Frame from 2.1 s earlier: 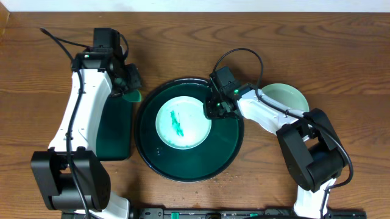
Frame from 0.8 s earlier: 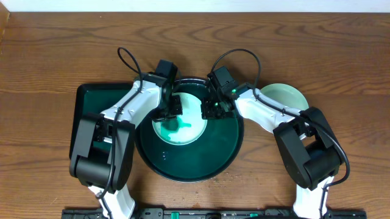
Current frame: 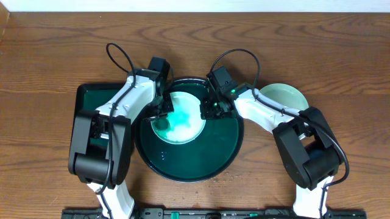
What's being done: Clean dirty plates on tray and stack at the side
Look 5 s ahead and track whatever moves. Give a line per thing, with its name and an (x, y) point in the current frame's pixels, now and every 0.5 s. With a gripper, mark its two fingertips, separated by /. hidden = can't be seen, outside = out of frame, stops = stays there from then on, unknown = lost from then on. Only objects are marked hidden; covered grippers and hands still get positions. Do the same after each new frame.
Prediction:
mint green plate: (178, 118) (177, 117) (176, 115) (175, 117) (174, 119) (174, 119) (174, 119) (173, 120) (180, 117) (188, 106) (191, 97)
green sponge: (161, 119) (160, 117) (159, 114) (174, 121) (158, 102) (135, 86) (125, 87) stops
robot's left gripper: (160, 118)/(161, 117) (189, 119)/(190, 119) (164, 107)/(165, 106) (168, 126)/(169, 126) (170, 103)/(171, 102) (124, 87)/(125, 87) stops
robot's right gripper: (203, 114)/(203, 114) (203, 113)/(203, 113) (203, 112)/(203, 112) (201, 113)/(201, 113) (201, 113)/(201, 113) (204, 103)/(204, 103) (200, 110)/(207, 109) (195, 115)/(199, 115) (200, 115)/(200, 115) (211, 94)/(211, 94) (208, 90)/(208, 90)

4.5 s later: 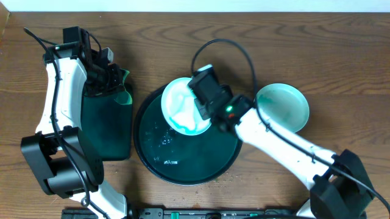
mint green plate: (188, 106) (191, 97) (187, 100) (210, 92) (279, 99) (283, 107) stops
green sponge: (122, 88) (122, 88) (122, 88) (121, 89) (115, 92) (113, 94) (114, 102) (115, 114) (115, 119) stops
robot's left gripper: (121, 88)/(122, 88) (121, 88)/(122, 88) (121, 89)/(122, 88) (120, 89)/(121, 89) (113, 91)/(115, 91) (111, 92)/(113, 91) (108, 101)/(109, 101) (103, 122)/(123, 117) (77, 87)/(102, 80) stops
robot's right gripper: (211, 94)/(211, 94) (208, 90)/(208, 90) (202, 95)/(202, 95) (222, 83)/(222, 83) (320, 105)/(320, 105) (307, 114)/(314, 120) (284, 89)/(302, 96) (275, 89)/(296, 94) (281, 86)/(313, 90) (309, 79)/(352, 82) (321, 85)/(366, 91)

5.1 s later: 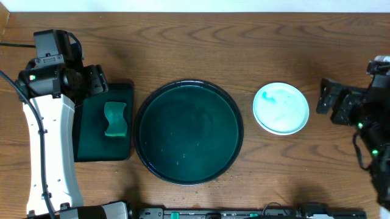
robot's left gripper: (76, 87)/(101, 80) (77, 87)/(101, 80) (77, 87)/(101, 80) (76, 87)/(101, 80) (76, 87)/(101, 80) (68, 85)/(100, 77) (65, 99)/(98, 90) (88, 123)/(118, 117) (92, 128)/(121, 123) stops
robot's right gripper: (323, 77)/(368, 83) (309, 112)/(346, 118) (298, 122)/(331, 127) stops

